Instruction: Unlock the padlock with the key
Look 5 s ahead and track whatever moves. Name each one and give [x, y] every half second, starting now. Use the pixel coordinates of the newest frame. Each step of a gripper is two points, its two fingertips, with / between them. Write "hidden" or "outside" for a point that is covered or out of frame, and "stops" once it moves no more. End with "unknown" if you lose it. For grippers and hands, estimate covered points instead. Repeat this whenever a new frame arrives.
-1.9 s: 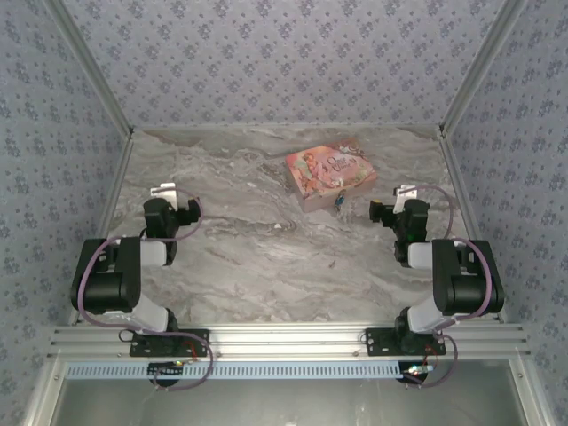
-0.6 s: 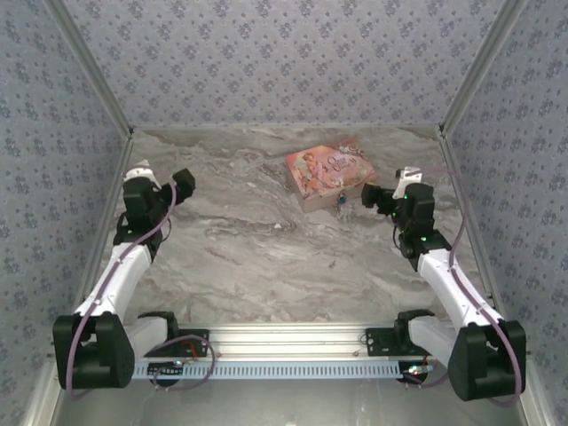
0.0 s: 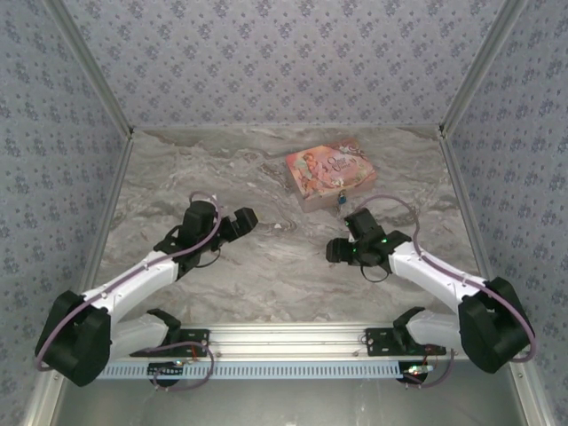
robot's left gripper: [232, 228]/[254, 216] [233, 227]/[255, 214] [234, 226]/[256, 214] [233, 227]/[255, 214] [233, 227]/[255, 214] [234, 222]/[254, 208] [251, 225]/[255, 203] [261, 222]/[258, 199] [274, 218]/[271, 199] stops
robot's right gripper: [331, 253]/[351, 255] [328, 267]/[342, 268] [328, 264]/[338, 264] [330, 265]/[336, 265] [331, 263]/[331, 263] [328, 251]/[329, 252] [318, 217]/[318, 218] [301, 206]/[301, 206] [277, 214]/[277, 214] [275, 209]/[275, 209] [272, 205]/[273, 205]

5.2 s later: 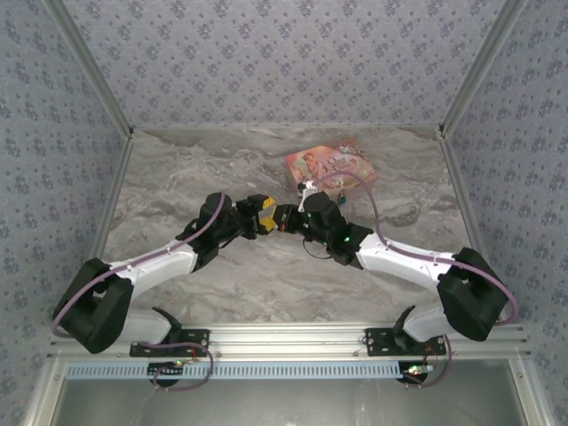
small metal key: hidden [275, 215] [277, 215] [280, 214] [281, 213] [281, 213] [275, 208] [273, 209] [272, 211] [272, 212] [272, 201]

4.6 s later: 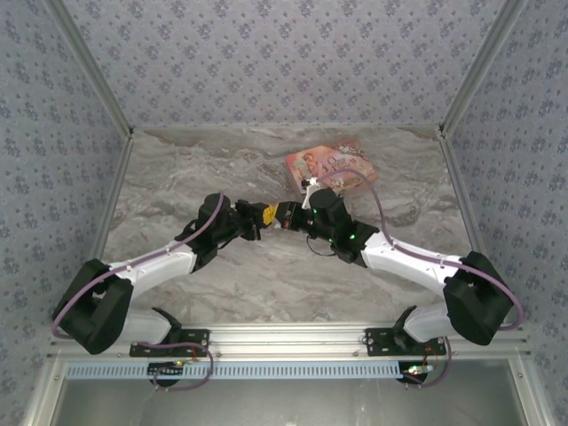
small metal key: [272, 212] [272, 199] [271, 185] [271, 172] [271, 172] [271, 173] [270, 174] [269, 175] [282, 181] [317, 198] [337, 209]
robot's left gripper: [274, 211]/[274, 210] [272, 208]/[272, 208] [263, 163]/[263, 163] [271, 158]/[271, 158] [272, 158]/[272, 158] [271, 159]/[271, 159] [271, 161]/[271, 161] [270, 162]/[270, 162] [256, 169]/[270, 163] [260, 198]/[284, 187] [287, 201]/[310, 189]
robot's right gripper: [276, 208]/[276, 209] [278, 209]/[280, 210] [289, 188]/[296, 191] [281, 175]/[284, 174] [273, 173]/[274, 171] [268, 173]/[269, 172] [268, 176]/[268, 175] [269, 177]/[269, 177] [276, 185]/[276, 185] [326, 202]/[326, 202] [343, 216]/[343, 216]

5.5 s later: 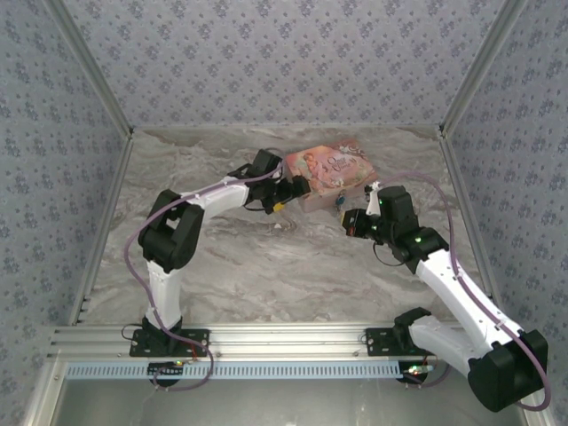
small metal key: [342, 213] [342, 214] [342, 214] [340, 215] [330, 215] [321, 212] stops
pink storybook box: [331, 175] [330, 176] [319, 185] [301, 196] [292, 198] [292, 198] [292, 198] [294, 197] [296, 195] stops
small blue padlock: [341, 200] [342, 200] [328, 211] [300, 226] [285, 227] [285, 227] [285, 227] hidden hidden hidden hidden
robot's left gripper: [284, 206]/[307, 193] [281, 207]/[303, 195] [266, 218]/[289, 206] [236, 222]/[258, 207] [223, 219]/[247, 208] [242, 229]/[266, 228] [263, 231]/[283, 234] [271, 227]/[288, 231] [277, 225]/[292, 228] [283, 223]/[293, 225] [283, 222]/[292, 223]
robot's right gripper: [344, 218]/[344, 218] [344, 219]/[344, 219] [344, 219]/[344, 219] [342, 222]/[342, 222] [330, 222]/[330, 222] [321, 217]/[321, 217] stops

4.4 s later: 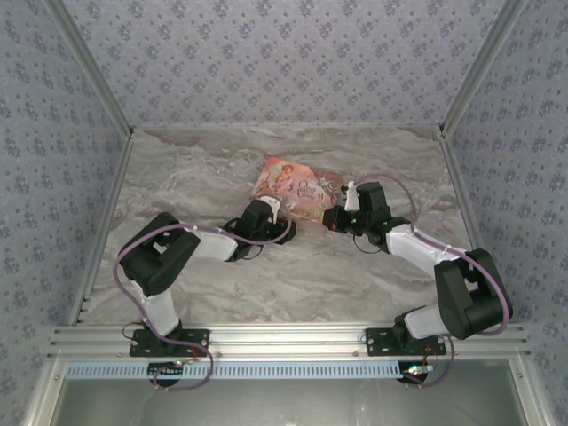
small metal key: [323, 212] [324, 212] [324, 213] [324, 218] [321, 232] [318, 246] [311, 239] [305, 234] [300, 230] stops
robot's right gripper: [322, 218]/[323, 218] [322, 218]/[323, 218] [322, 218]/[322, 218] [327, 215]/[327, 215] [326, 247]/[326, 247] [316, 250]/[316, 250] [309, 249]/[310, 249] [303, 240]/[303, 239] [301, 236]/[301, 236] [302, 233]/[302, 233] [304, 232]/[304, 232]

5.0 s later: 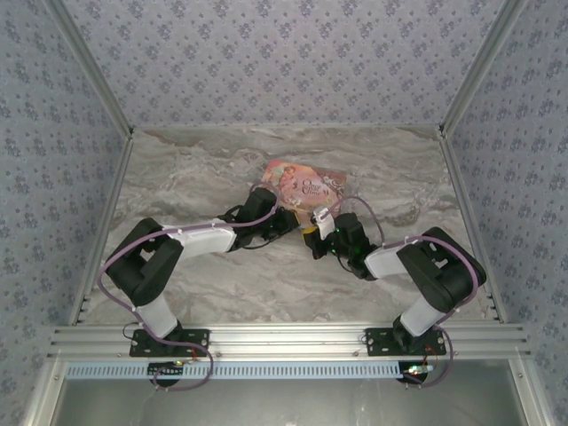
small metal key: [302, 227] [301, 227] [300, 226] [299, 224] [298, 221] [304, 216] [310, 211] hidden hidden hidden hidden
pink storybook box: [303, 193] [302, 192] [302, 192] [300, 191] [297, 189] [294, 188] [292, 187] [292, 187] [292, 192] [292, 201] [292, 209]
small blue padlock: hidden hidden hidden hidden [294, 219] hidden hidden [285, 217] [282, 221] [278, 229] [274, 237]
robot's left gripper: [293, 225]/[297, 223] [293, 225]/[297, 223] [294, 225]/[297, 223] [294, 224]/[297, 222] [293, 219]/[296, 217] [300, 224]/[300, 224] [288, 223]/[294, 220] [280, 198]/[303, 193] [301, 189]/[323, 188] [302, 197]/[323, 198] [294, 218]/[315, 221]
robot's right gripper: [304, 232]/[304, 232] [303, 233]/[303, 232] [303, 231]/[303, 231] [302, 229]/[302, 229] [301, 224]/[302, 224] [300, 217]/[300, 217] [307, 216]/[307, 216] [339, 215]/[339, 215] [356, 231]/[357, 231] [361, 236]/[362, 236] [358, 236]/[358, 236]

